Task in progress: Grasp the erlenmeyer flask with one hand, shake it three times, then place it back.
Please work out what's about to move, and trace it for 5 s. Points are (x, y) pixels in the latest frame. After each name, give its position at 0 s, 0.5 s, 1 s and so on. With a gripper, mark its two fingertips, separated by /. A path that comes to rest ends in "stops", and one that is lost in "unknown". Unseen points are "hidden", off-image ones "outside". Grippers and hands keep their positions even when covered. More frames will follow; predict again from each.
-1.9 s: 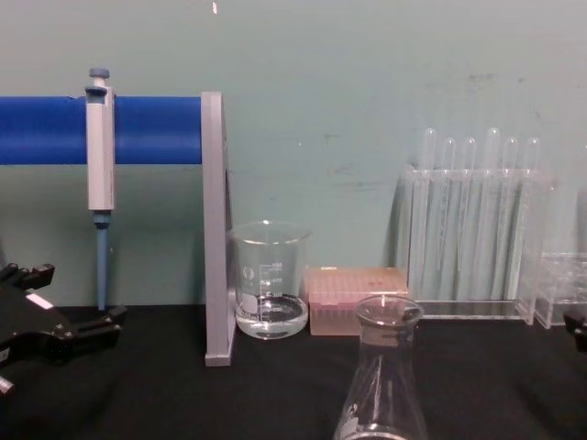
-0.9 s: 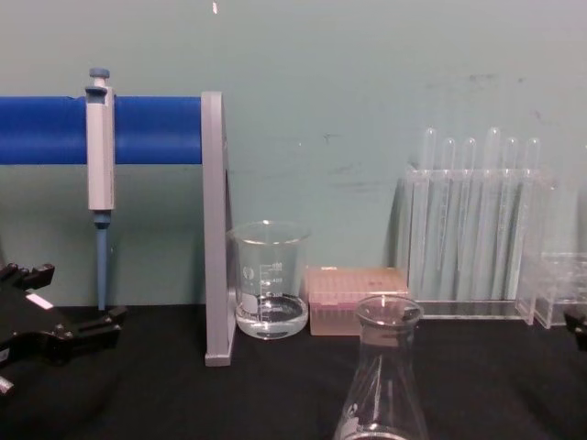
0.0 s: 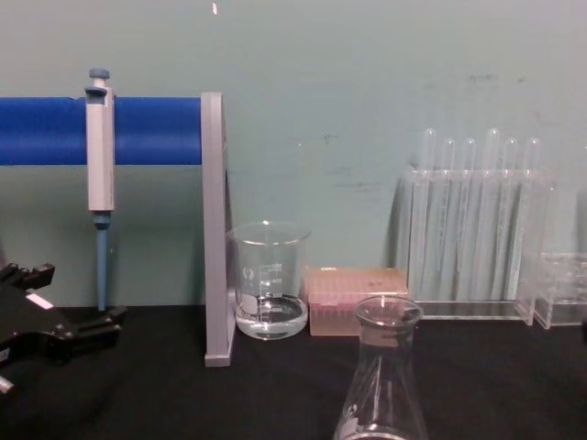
robot's right gripper: outside (545, 354)/(580, 291) (475, 352)/(500, 290) (415, 361)/(437, 305) (378, 359)/(402, 308) (351, 360)/(375, 310) (347, 365)/(371, 315) (351, 365)/(375, 314) stops

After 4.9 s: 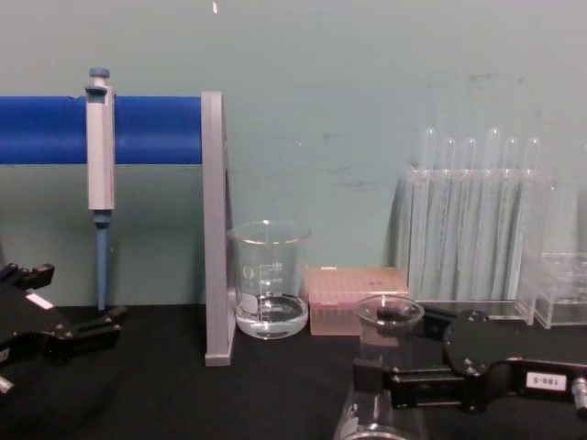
glass erlenmeyer flask: (382, 407) (382, 407) (382, 406) (384, 388) (409, 300) (449, 259) (454, 247) (355, 276) (279, 302) (357, 291) (513, 263)
robot's right gripper: (353, 366)/(378, 316) (354, 359)/(373, 321) (359, 350)/(370, 327) (362, 344)/(374, 322) (396, 232)/(415, 220) (458, 171)/(486, 166) (459, 179)/(489, 174) (350, 196)/(376, 183) (243, 224)/(267, 204) (287, 209)/(311, 192) (491, 193)/(519, 185)

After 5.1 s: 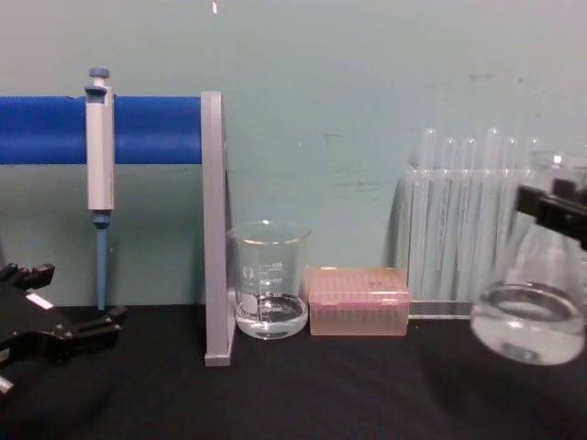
glass erlenmeyer flask: (537, 264) (507, 268) (343, 302) (360, 282) (398, 269) (467, 266) (453, 272) (385, 287) (356, 298) (361, 316) (367, 354)
robot's right gripper: (520, 195)/(549, 187) (504, 195)/(533, 187) (331, 220)/(356, 205) (287, 225)/(312, 208) (424, 187)/(449, 177) (538, 193)/(566, 185) (455, 200)/(481, 190) (342, 216)/(365, 202) (337, 221)/(359, 206) (341, 237)/(362, 222) (345, 279)/(365, 262)

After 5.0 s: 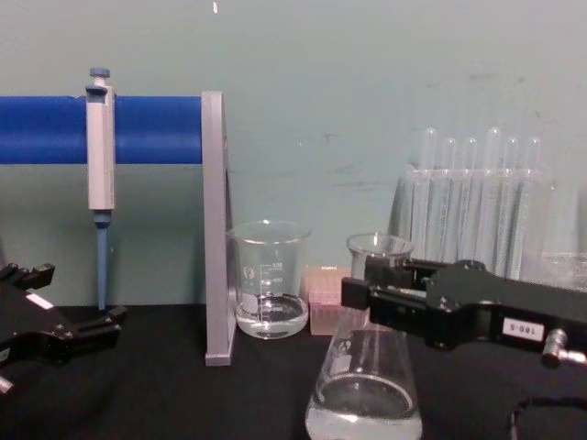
glass erlenmeyer flask: (368, 357) (367, 377) (369, 391) (372, 397) stops
robot's right gripper: (346, 282)/(366, 265) (346, 306)/(365, 289) (347, 324)/(365, 306) (349, 334)/(367, 316) (348, 336)/(366, 318) (348, 337)/(367, 319) (348, 345)/(369, 323) (339, 352)/(377, 313) (338, 351)/(378, 311) (348, 358)/(387, 317) (411, 408)/(446, 366)

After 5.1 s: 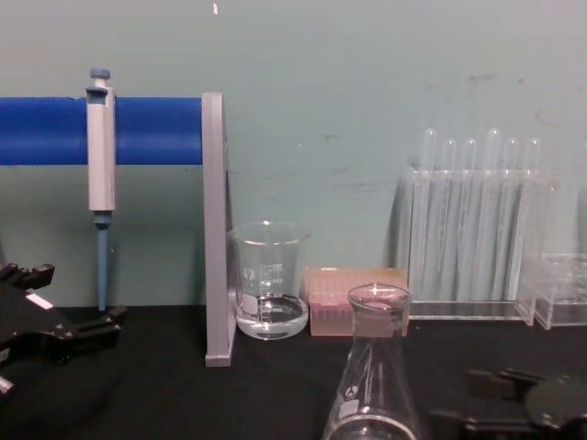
robot's right gripper: (422, 415)/(457, 373) (497, 325)/(545, 301) (504, 219)/(569, 205) (510, 298)/(577, 288) (504, 328)/(571, 318) stops

